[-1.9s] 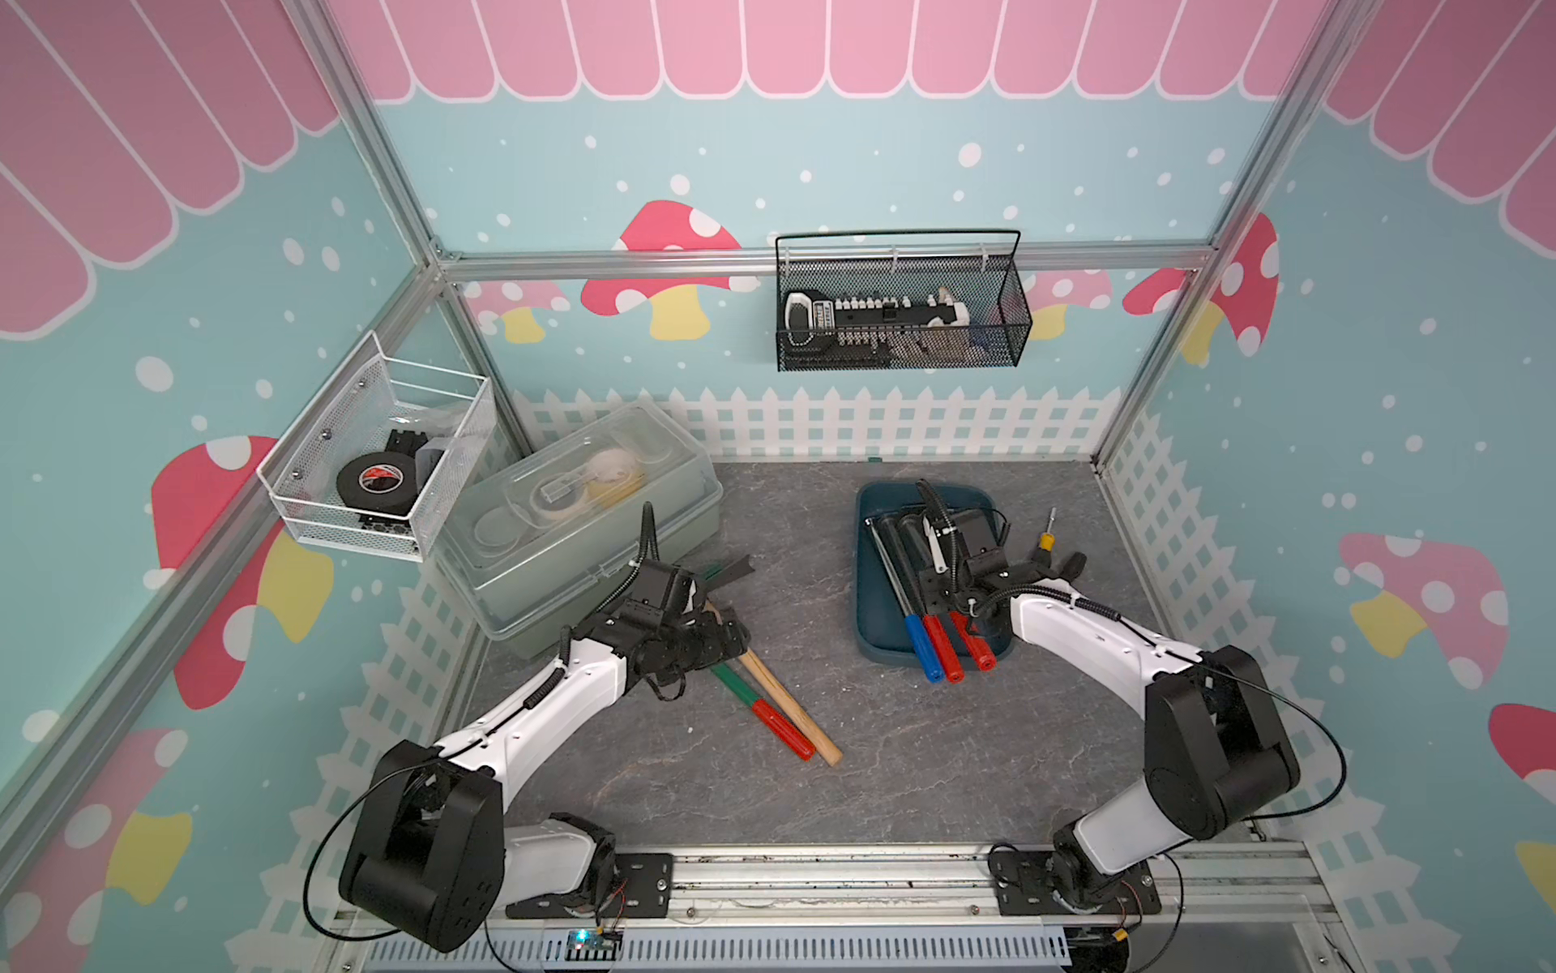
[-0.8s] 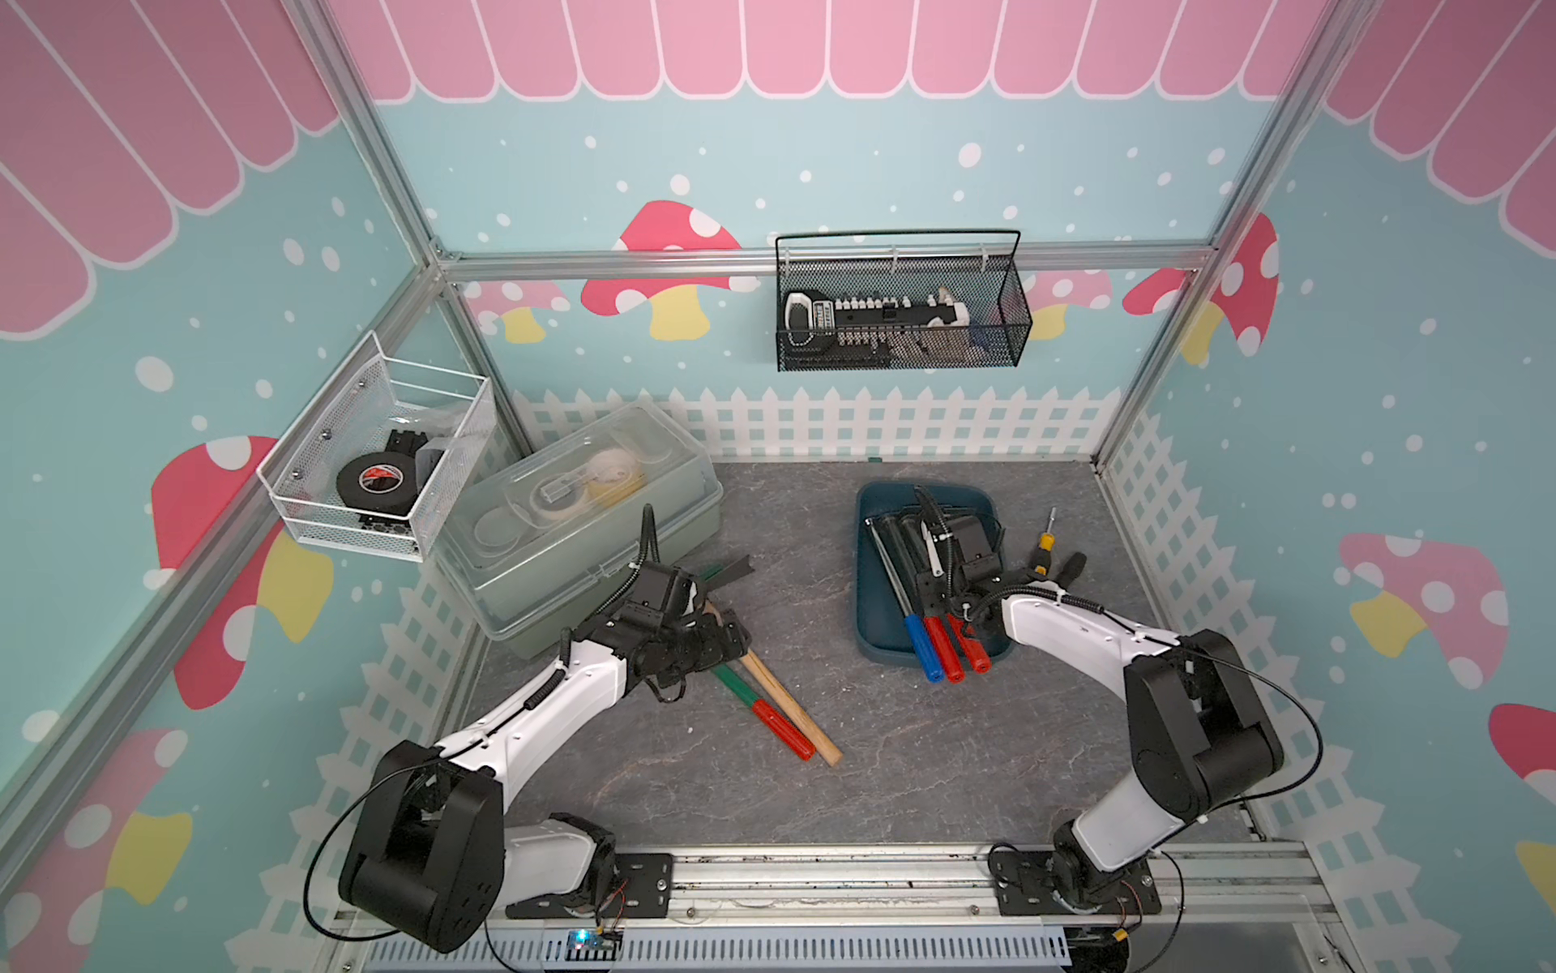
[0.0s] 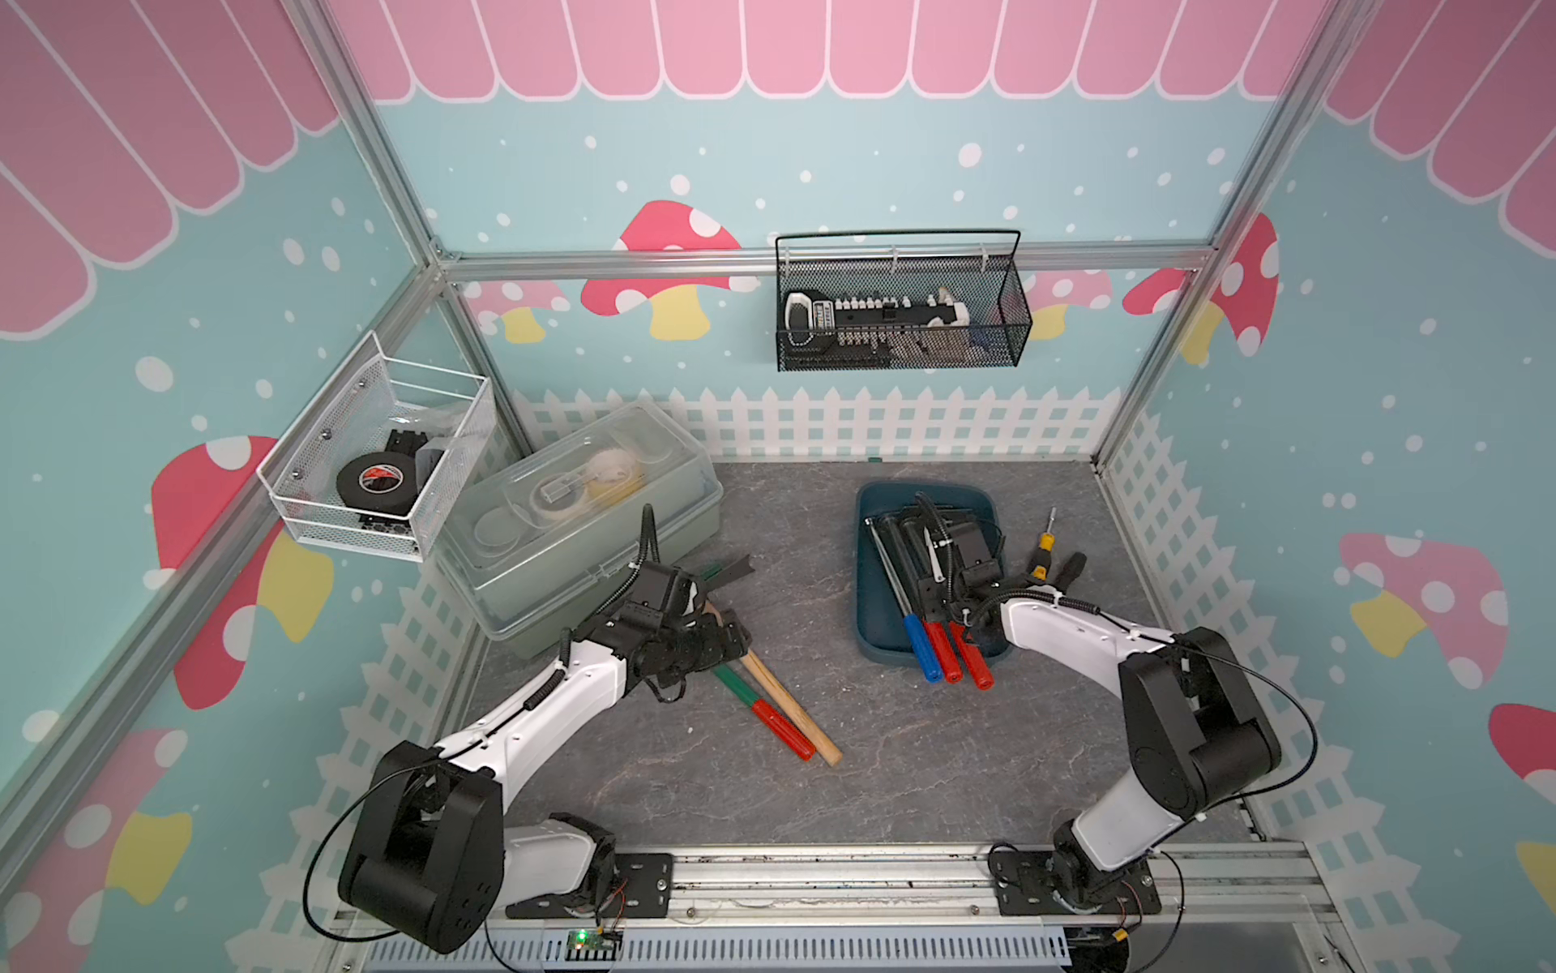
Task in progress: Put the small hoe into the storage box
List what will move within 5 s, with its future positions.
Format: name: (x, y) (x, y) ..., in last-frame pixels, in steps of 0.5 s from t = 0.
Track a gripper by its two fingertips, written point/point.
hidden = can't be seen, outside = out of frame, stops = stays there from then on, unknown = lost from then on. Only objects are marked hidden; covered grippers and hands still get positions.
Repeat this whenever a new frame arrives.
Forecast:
left gripper: (732, 611)/(749, 645) (729, 611)/(746, 645) (727, 608)/(744, 642) (722, 606)/(739, 642) (712, 608)/(730, 644) (697, 613)/(715, 648) (682, 619)/(701, 652) (672, 624)/(691, 655) stops
right gripper: (936, 613)/(963, 606) (938, 603)/(968, 596) (943, 594)/(972, 584) (882, 620)/(900, 591) (830, 656)/(839, 619) (795, 662)/(809, 630) (760, 668)/(779, 641) (738, 669)/(759, 647) (734, 664)/(756, 645) stops

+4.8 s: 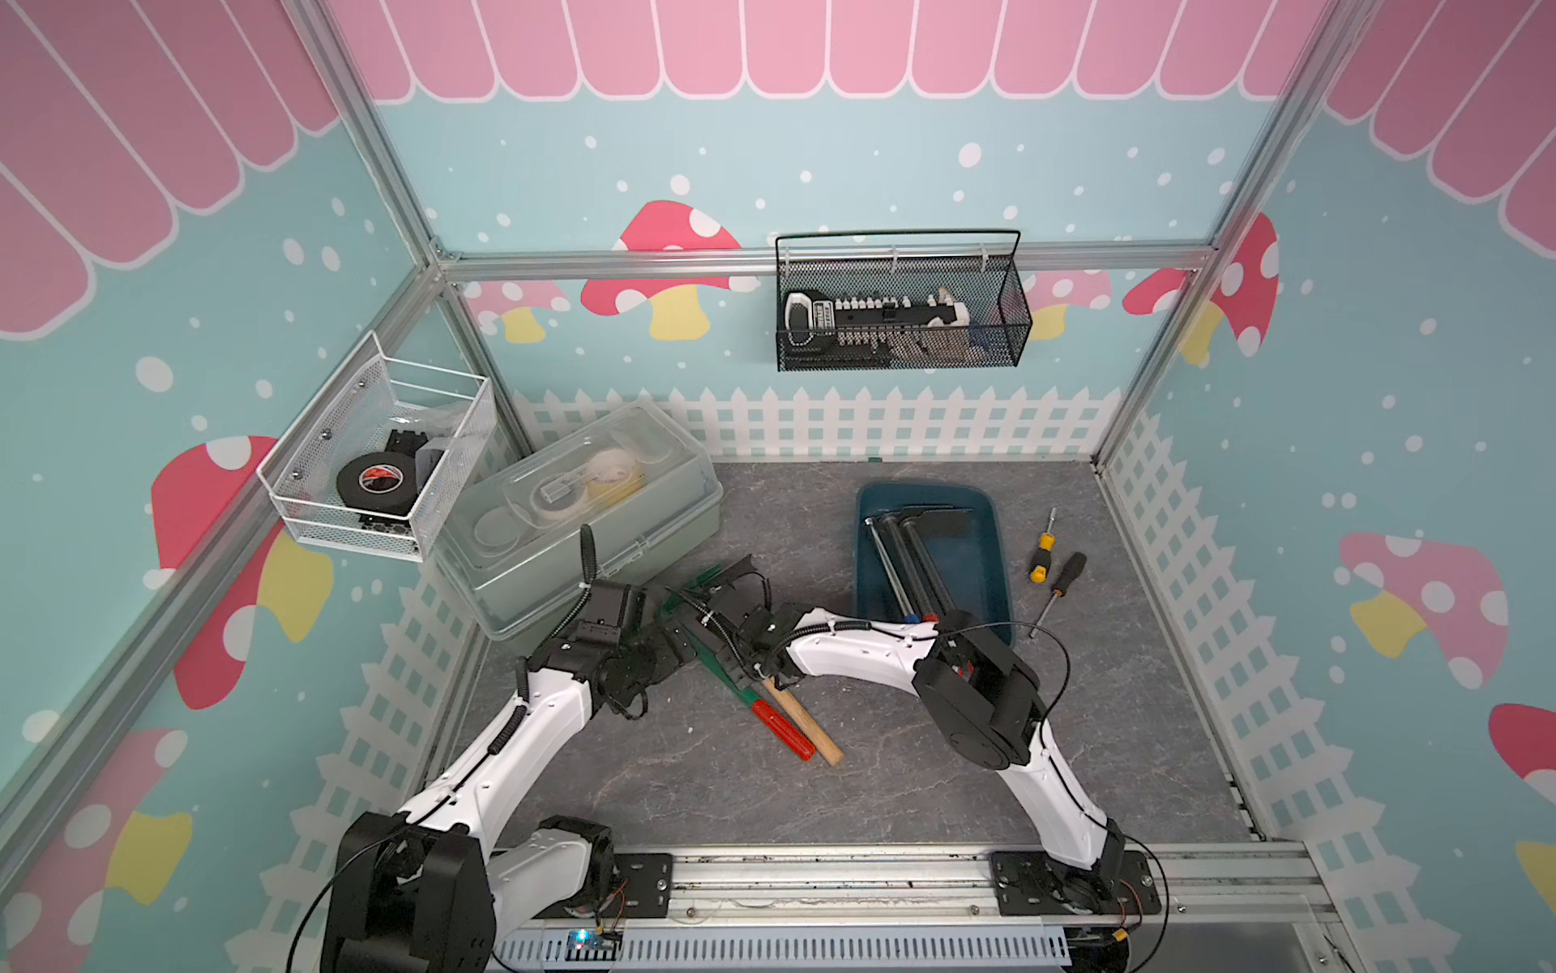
wooden-handled hoe: (761, 659) (774, 649) (786, 638) (793, 629) (808, 616) (839, 596) (892, 582) (939, 582) (960, 584) stops
left gripper: (669, 628)/(686, 659) (671, 628)/(688, 659) (674, 627)/(691, 659) (675, 626)/(694, 658) (677, 624)/(696, 656) (682, 621)/(702, 654) (700, 616)/(719, 652) (716, 612)/(735, 648) stops
right gripper: (737, 659)/(749, 649) (751, 654)/(764, 643) (764, 648)/(778, 636) (767, 640)/(781, 628) (774, 627)/(788, 615) (797, 604)/(812, 591) (854, 587)/(868, 575) (910, 584)/(925, 573) (941, 581)/(956, 572) stops

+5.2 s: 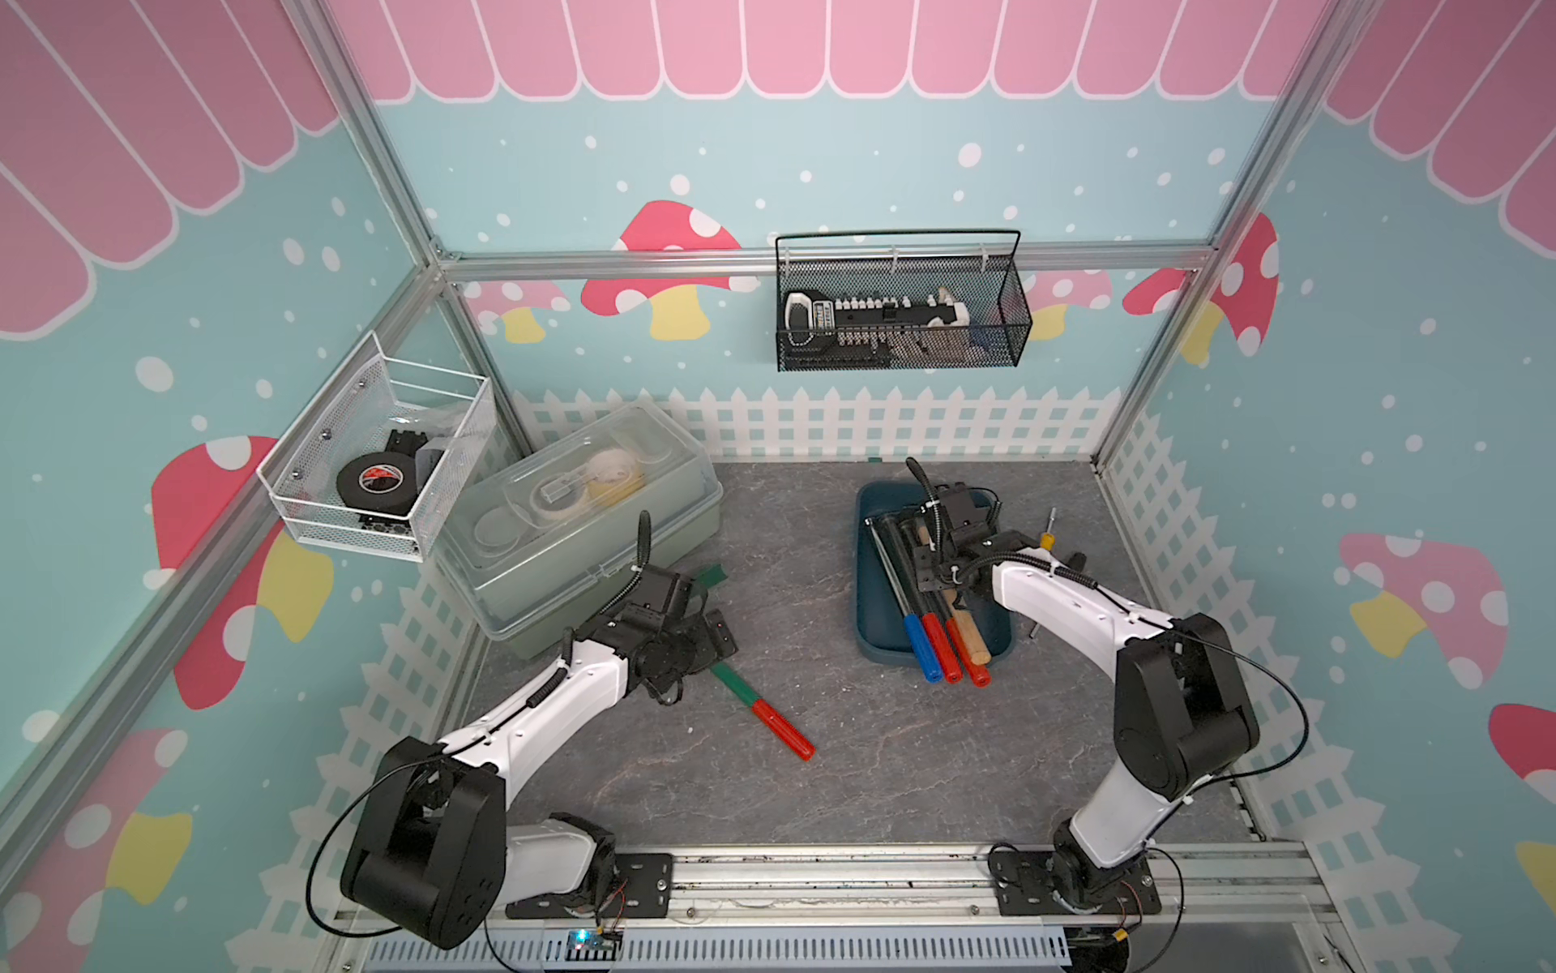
left gripper: (717, 611)/(737, 649) (717, 611)/(737, 649) (717, 611)/(737, 649) (717, 611)/(737, 649) (717, 611)/(737, 649) (717, 611)/(737, 649) (716, 610)/(735, 649) (707, 605)/(727, 644) (695, 603)/(717, 640) (680, 607)/(700, 642) (663, 615)/(680, 649)
right gripper: (936, 579)/(951, 572) (929, 581)/(943, 574) (927, 585)/(943, 578) (926, 586)/(943, 579) (927, 588)/(954, 578) (933, 584)/(961, 575) (925, 583)/(952, 571) (869, 621)/(886, 594) (816, 670)/(819, 633) (769, 702)/(769, 666) (738, 717)/(747, 684)

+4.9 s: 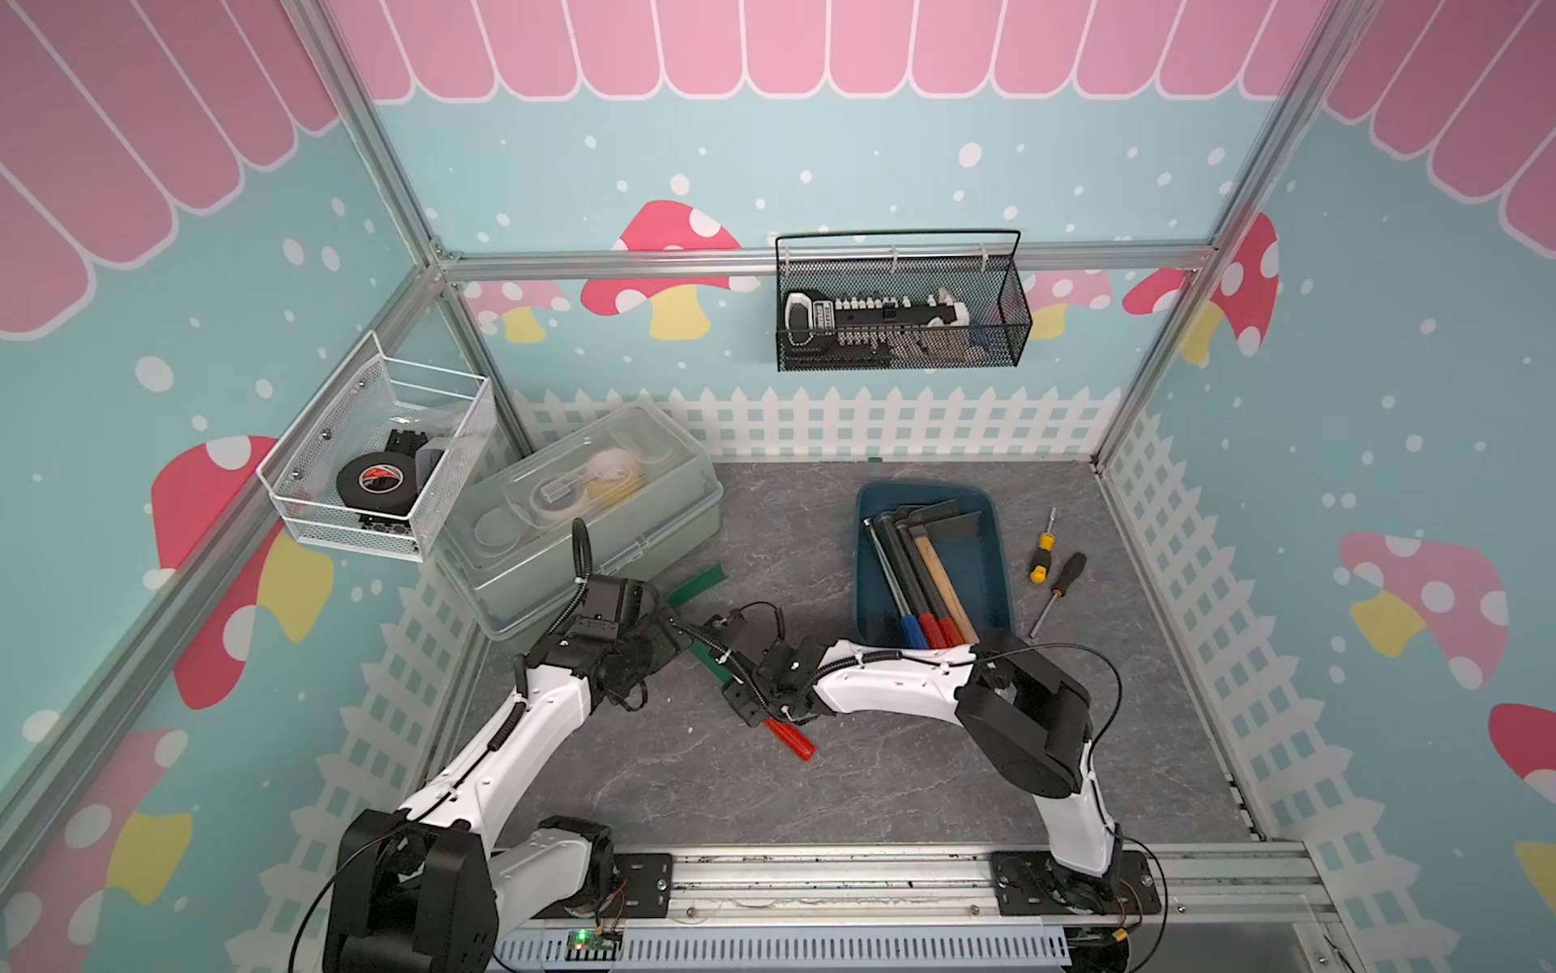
green hoe with red grip: (732, 662) (732, 662) (729, 662) (734, 660) (752, 652) (766, 643) (775, 635) (789, 616) (814, 593) (867, 567) (920, 572)
left gripper: (664, 615)/(681, 649) (661, 615)/(678, 649) (661, 615)/(678, 649) (662, 615)/(680, 649) (664, 612)/(685, 647) (667, 608)/(691, 645) (668, 608)/(692, 645) (670, 608)/(695, 645) (680, 612)/(704, 648) (702, 608)/(723, 647) (724, 608)/(743, 649)
right gripper: (739, 718)/(746, 684) (729, 715)/(749, 686) (734, 703)/(746, 691) (738, 701)/(750, 689) (751, 693)/(763, 681) (761, 681)/(773, 669) (769, 673)/(781, 661) (780, 659)/(792, 647) (802, 637)/(815, 624) (862, 605)/(874, 593) (916, 602)/(930, 592)

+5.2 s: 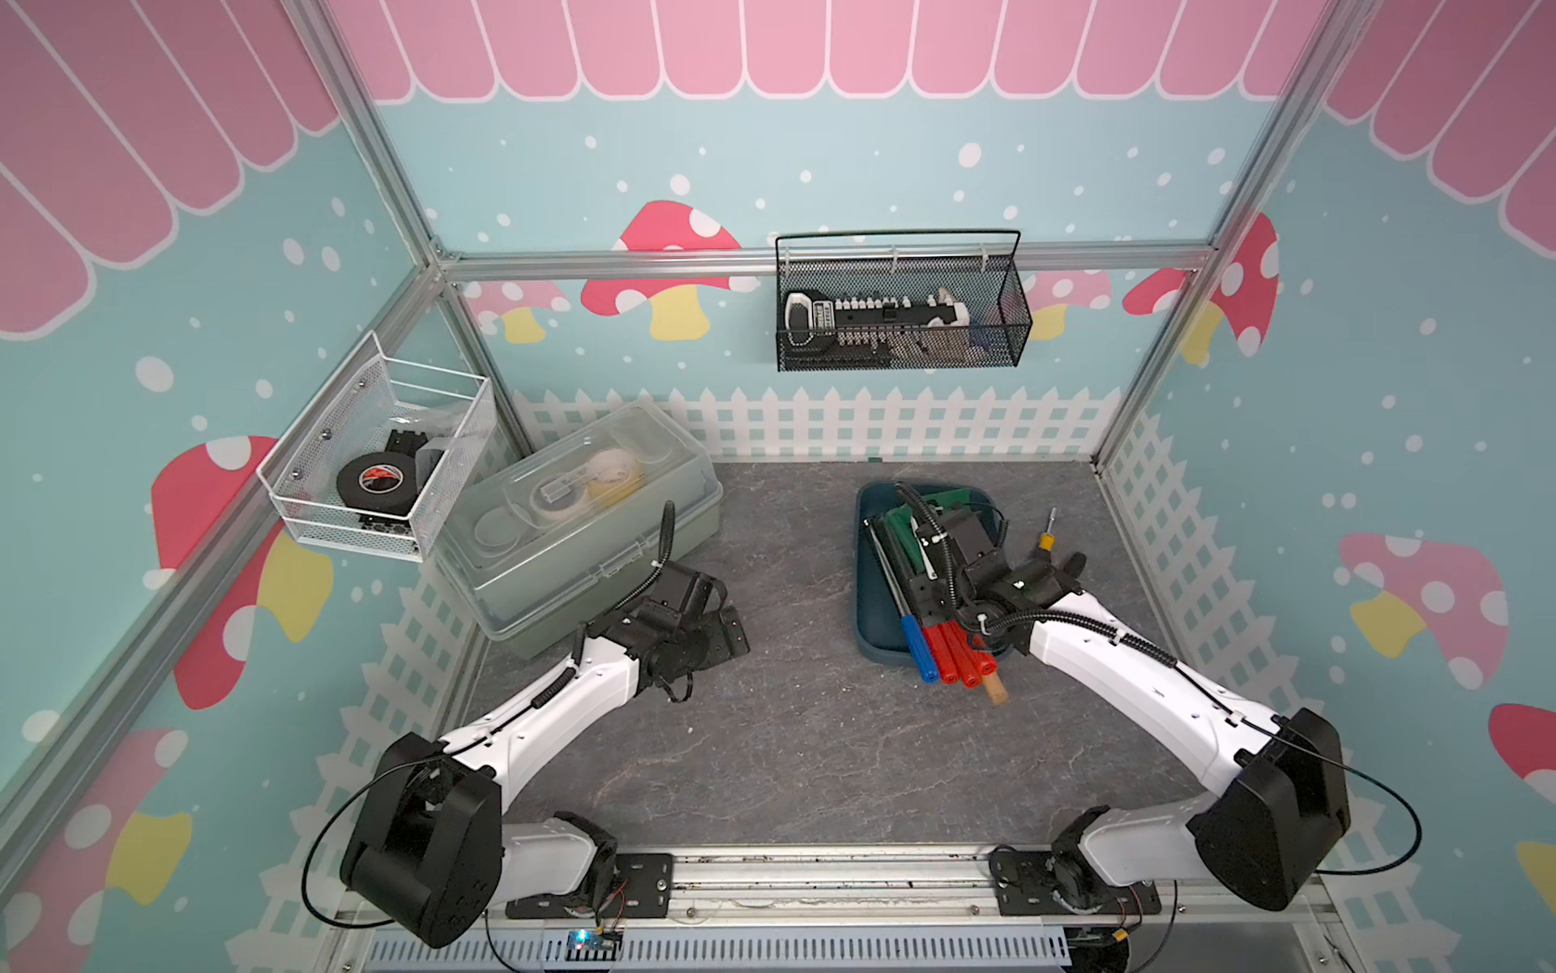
left gripper: (732, 608)/(749, 649) (744, 612)/(757, 654) (746, 613)/(759, 654) (746, 614)/(758, 655) (744, 615)/(756, 657) (744, 615)/(756, 657) (744, 615)/(756, 657) (744, 615)/(756, 657) (738, 598)/(748, 639) (731, 576)/(737, 616) (724, 555)/(727, 594)

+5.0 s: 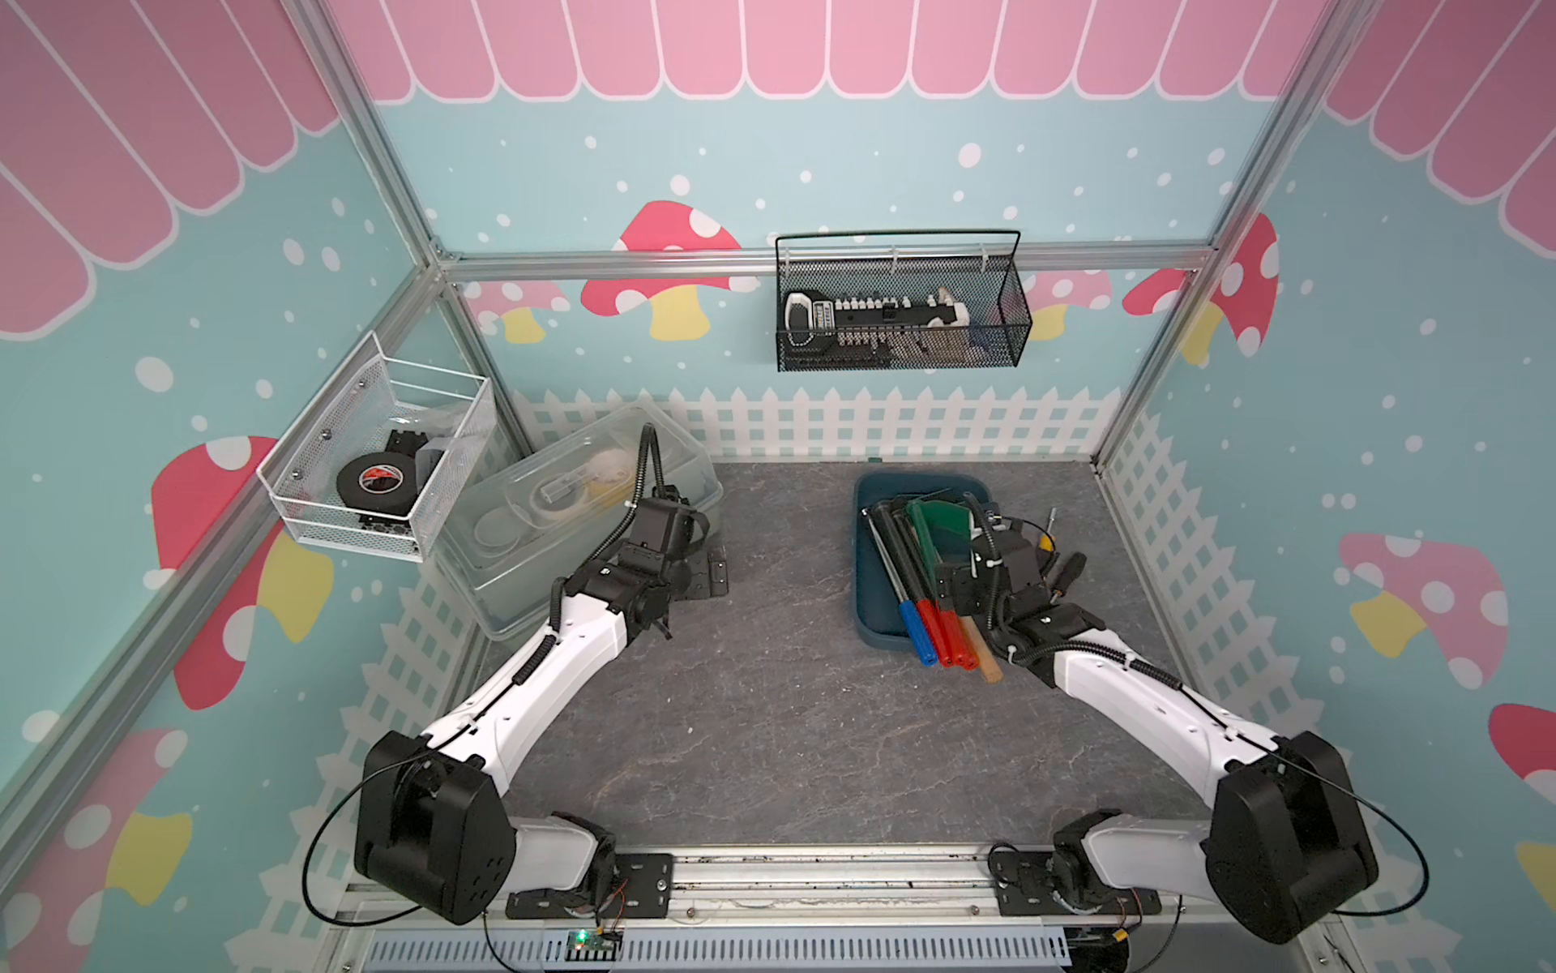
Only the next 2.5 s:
left gripper: (724, 555)/(727, 594) (678, 565)/(680, 605) (672, 586)/(675, 624) stops
right gripper: (946, 586)/(975, 579) (991, 611)/(1024, 603) (1012, 619)/(1048, 612) (1010, 616)/(1047, 610) stops

